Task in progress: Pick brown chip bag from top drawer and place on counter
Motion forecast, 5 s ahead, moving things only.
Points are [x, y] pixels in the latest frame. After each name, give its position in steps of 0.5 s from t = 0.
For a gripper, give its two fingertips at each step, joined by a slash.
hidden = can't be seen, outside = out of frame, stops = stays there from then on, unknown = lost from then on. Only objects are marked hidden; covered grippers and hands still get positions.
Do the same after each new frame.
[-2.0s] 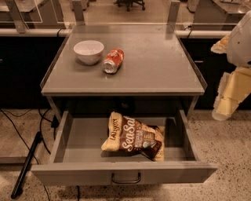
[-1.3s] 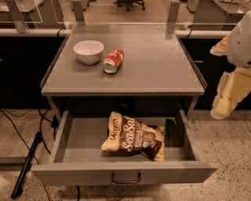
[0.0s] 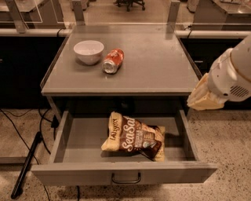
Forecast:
robot gripper: [189, 105]/[188, 101] [178, 116]/[178, 112] [169, 125]/[169, 121] [165, 127]/[165, 123] [156, 133]/[156, 129] [151, 134]/[150, 130] [145, 135]/[145, 130] [145, 150]/[148, 112] [142, 155]/[147, 107] [139, 156]/[144, 111] [136, 158]/[141, 114]

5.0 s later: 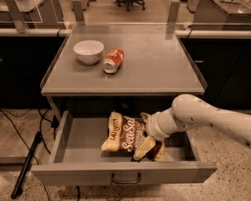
brown chip bag: [135, 137] [136, 135] [136, 135] [137, 136] [141, 135] [149, 129] [162, 112] [165, 70] [167, 47] [165, 46] [159, 43]
robot gripper: [136, 158]/[141, 114] [134, 149]/[138, 120] [133, 143]/[138, 124] [133, 142]/[137, 126] [137, 140]/[141, 125] [146, 132]/[150, 118] [159, 115]/[163, 100] [160, 75]/[165, 55] [162, 53]/[168, 31] [159, 51]/[165, 30] [154, 48]/[160, 29]

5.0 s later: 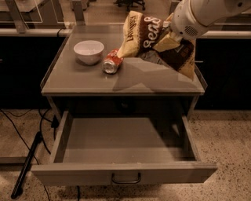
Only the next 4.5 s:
brown chip bag: [159, 43] [156, 44] [152, 46] [147, 47] [144, 50] [143, 58] [143, 60] stops
robot gripper: [154, 48]/[160, 29] [151, 49]/[157, 32] [148, 51]/[154, 34] [144, 51]/[150, 36] [142, 54]/[148, 39] [140, 61]/[147, 46] [140, 63]/[147, 48] [140, 66]/[148, 46] [139, 73]/[151, 41] [139, 78]/[154, 38]

